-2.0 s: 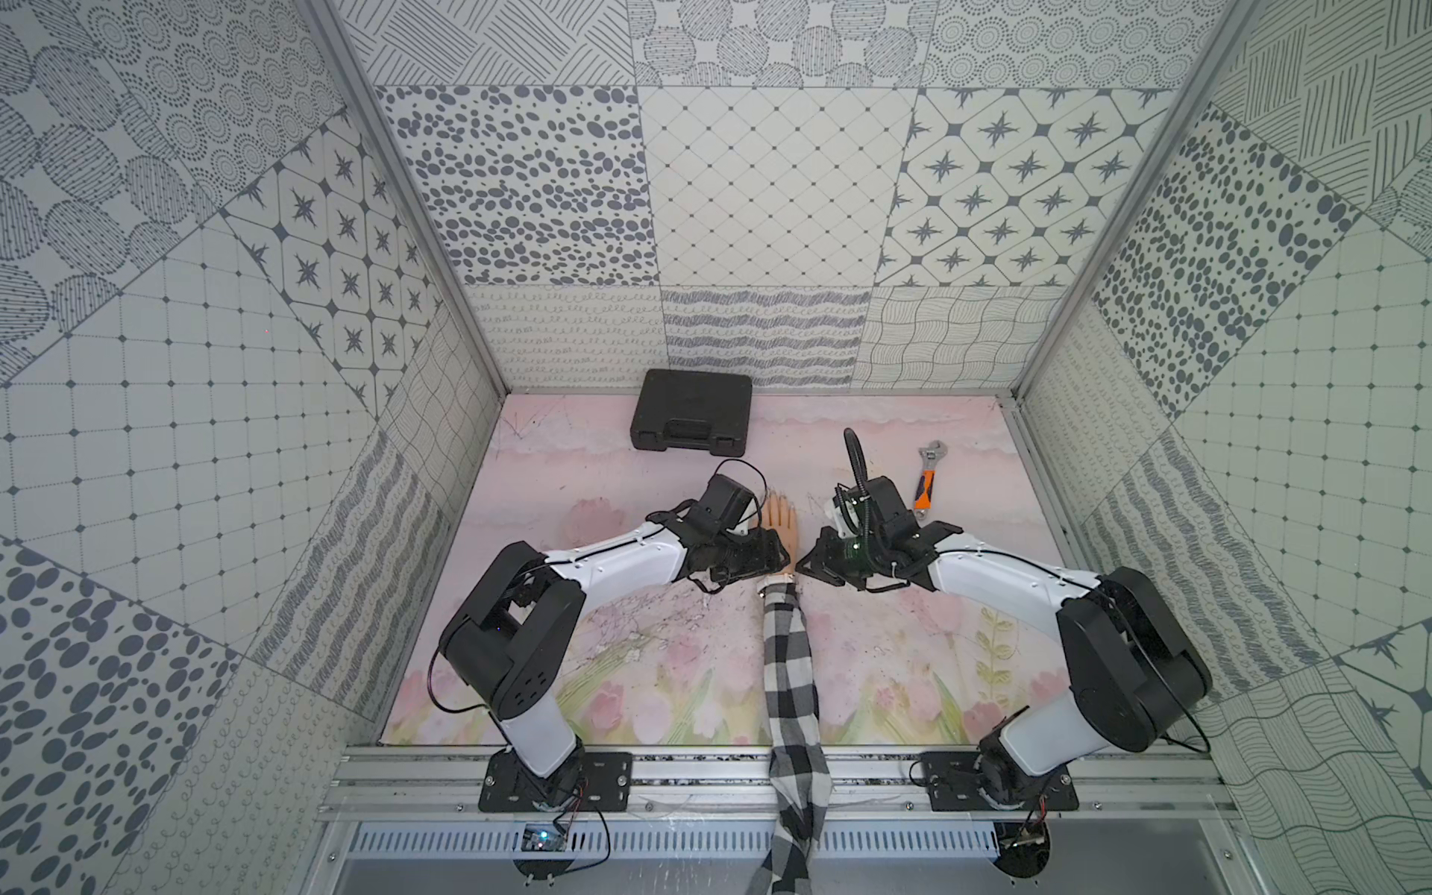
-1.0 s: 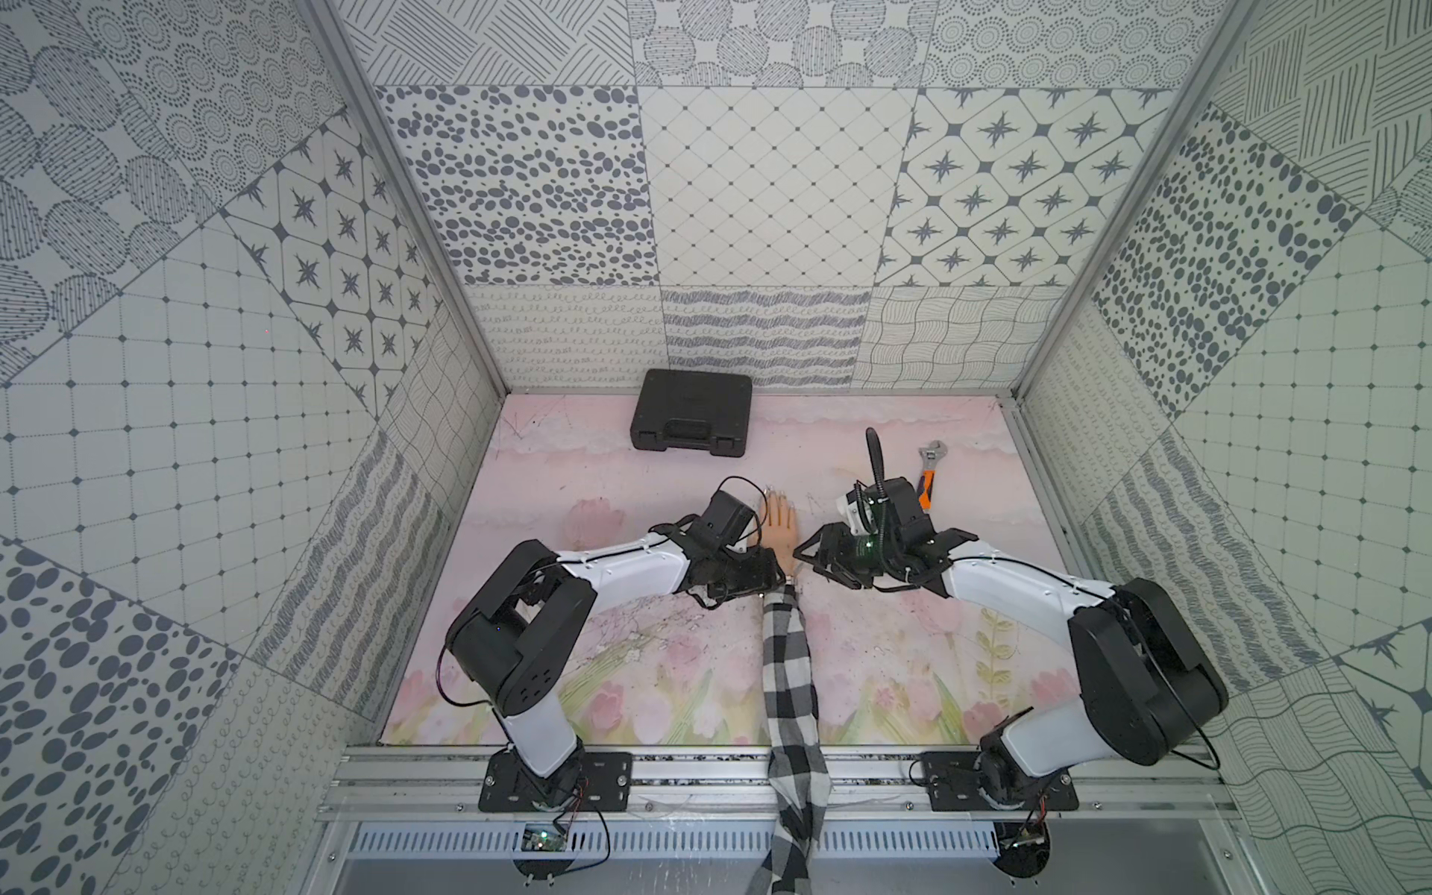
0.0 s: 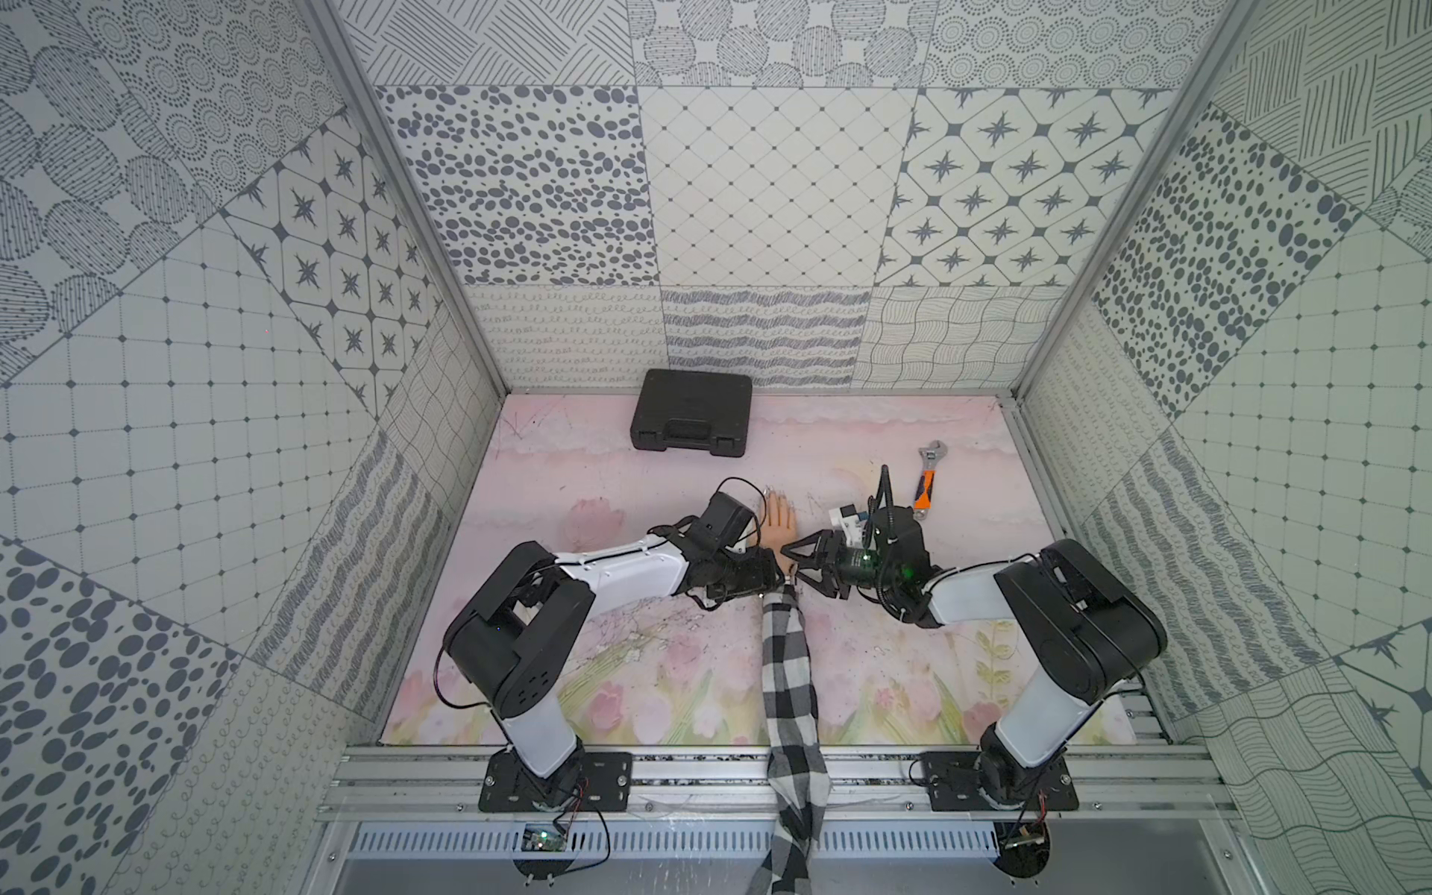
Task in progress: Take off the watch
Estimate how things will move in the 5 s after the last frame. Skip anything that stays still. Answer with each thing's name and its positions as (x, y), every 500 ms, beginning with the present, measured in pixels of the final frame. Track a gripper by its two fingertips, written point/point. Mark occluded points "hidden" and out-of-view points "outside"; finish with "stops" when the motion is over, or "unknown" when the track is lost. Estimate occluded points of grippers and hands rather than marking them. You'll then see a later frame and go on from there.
robot's right gripper: (782, 550)/(790, 569) (790, 536)/(797, 557) (792, 557)/(804, 583) (781, 553)/(792, 578) (765, 539)/(774, 562) (791, 539)/(804, 555) (784, 581)/(797, 589) stops

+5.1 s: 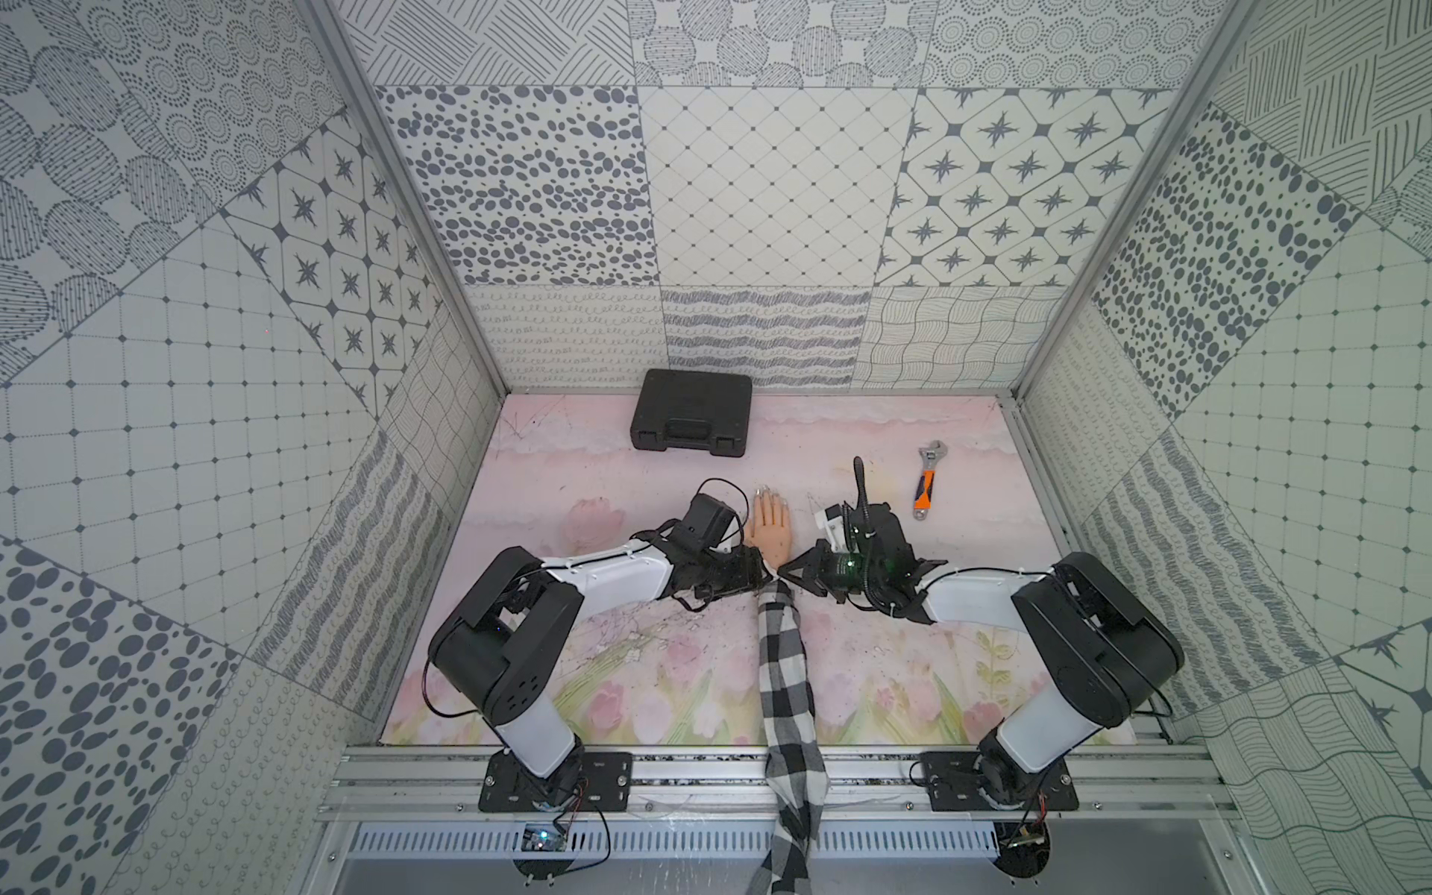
white wristwatch: (770, 573) (768, 575) (755, 566) (741, 553) (703, 527) (661, 500) (589, 507) (580, 566) (625, 562) (638, 552) (642, 550)
robot's left gripper: (740, 586)/(771, 578) (707, 566)/(755, 551) (683, 566)/(733, 550) (641, 544)/(689, 521) (599, 521)/(646, 492) (571, 508)/(615, 475) (526, 492)/(567, 453) (500, 485)/(539, 442) (511, 499)/(549, 457) (516, 499)/(554, 457) (539, 498)/(591, 473)
robot's right gripper: (778, 572)/(779, 573) (773, 561)/(774, 561) (768, 549)/(768, 550) (735, 528)/(736, 528) (705, 495)/(705, 495) (668, 472)/(668, 473) (586, 478)/(587, 478) (564, 527)/(565, 528) (682, 517)/(683, 518) (696, 496)/(715, 514) (826, 416)/(867, 427)

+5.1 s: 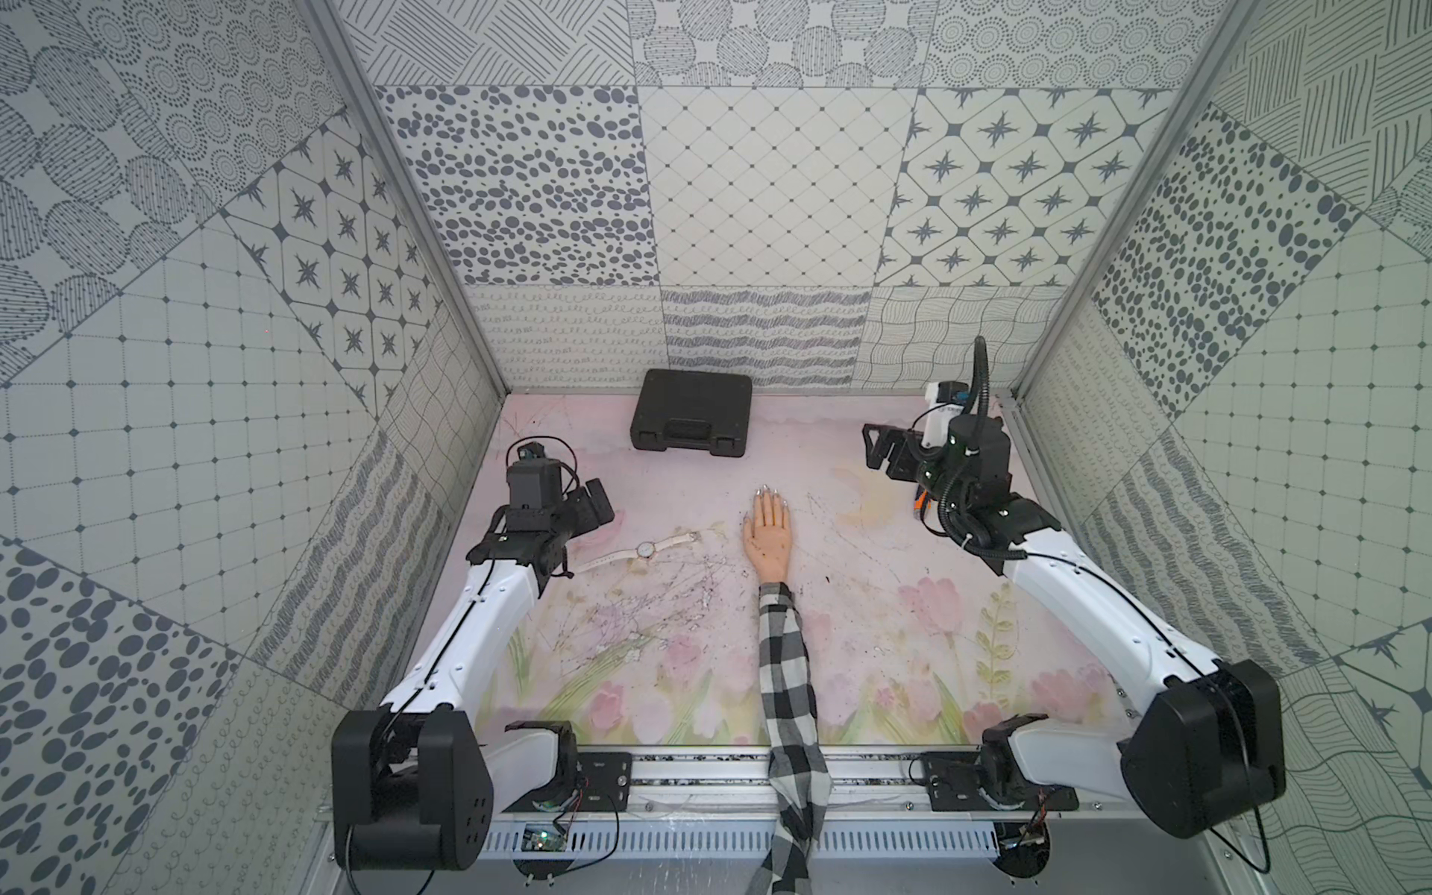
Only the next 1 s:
robot's left gripper: (546, 513)/(599, 492) (553, 548)/(606, 538) (552, 531)/(605, 524)
robot's right gripper: (868, 428)/(917, 436) (939, 526)/(993, 537) (913, 507)/(964, 509)

